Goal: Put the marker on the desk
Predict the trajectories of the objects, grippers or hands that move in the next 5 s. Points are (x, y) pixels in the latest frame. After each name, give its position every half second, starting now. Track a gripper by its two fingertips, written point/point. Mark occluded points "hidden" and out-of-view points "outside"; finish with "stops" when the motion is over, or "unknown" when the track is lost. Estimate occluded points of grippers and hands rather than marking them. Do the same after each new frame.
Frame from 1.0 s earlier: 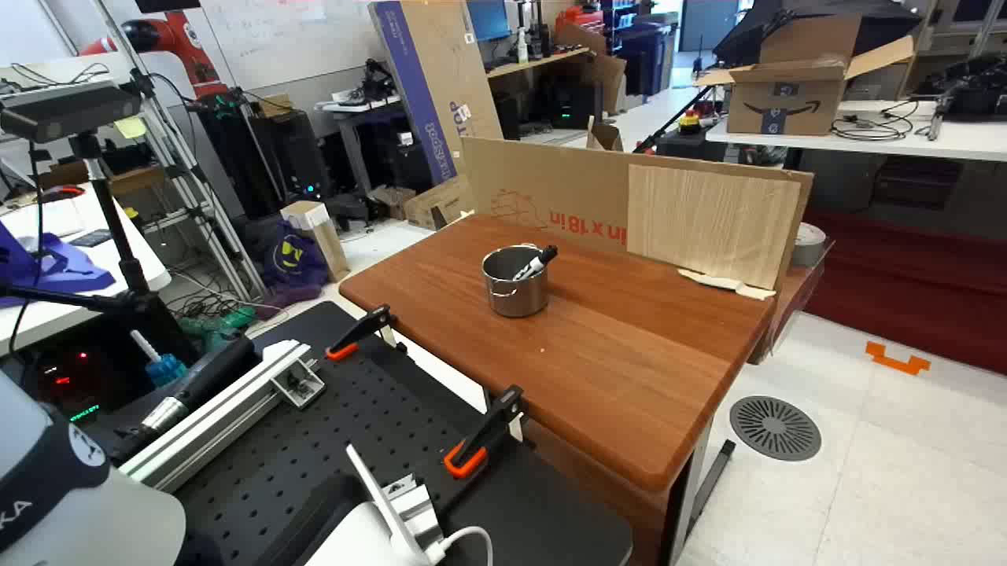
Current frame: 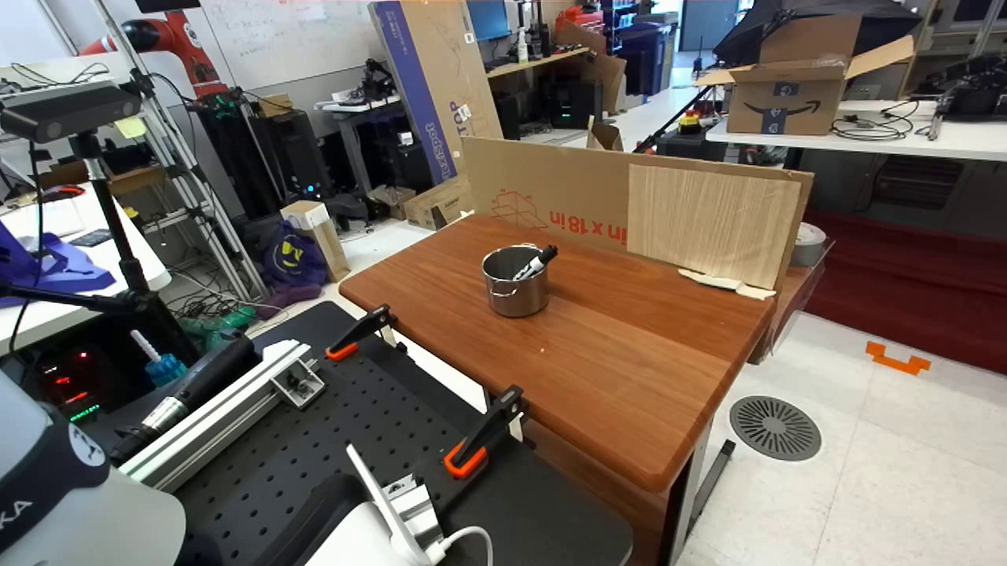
gripper: outside (413, 24)/(392, 8) (517, 108)/(510, 73) (563, 165)/(561, 126) (566, 209)/(568, 171) (556, 249)/(560, 213) (555, 268)/(558, 241) (562, 263)/(563, 256) (564, 258)/(564, 258) (565, 256)/(567, 242) (555, 257)/(557, 228)

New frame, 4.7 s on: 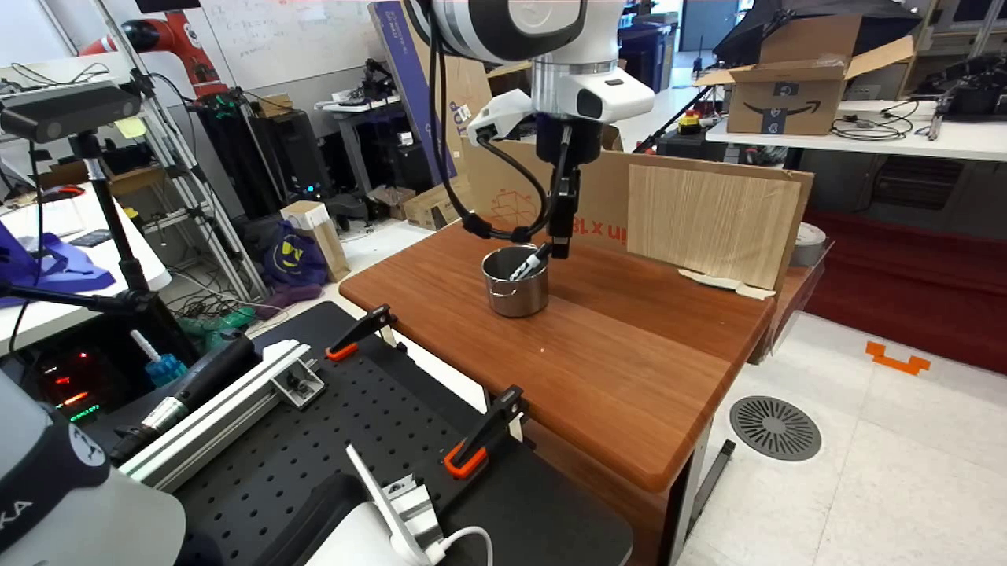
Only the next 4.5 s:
white marker with black cap: (526, 269) (526, 270) (526, 272) (531, 251) (541, 215) (596, 235) (609, 284) (619, 305) (628, 311) (628, 309)
gripper: (561, 257)/(563, 236) (552, 258)/(552, 230) (549, 264)/(549, 252) (555, 254)/(555, 248) (576, 193)/(574, 187) (637, 216)/(634, 208) (647, 277)/(644, 269) (658, 306)/(655, 298) (669, 316)/(664, 305) (678, 319)/(666, 288)

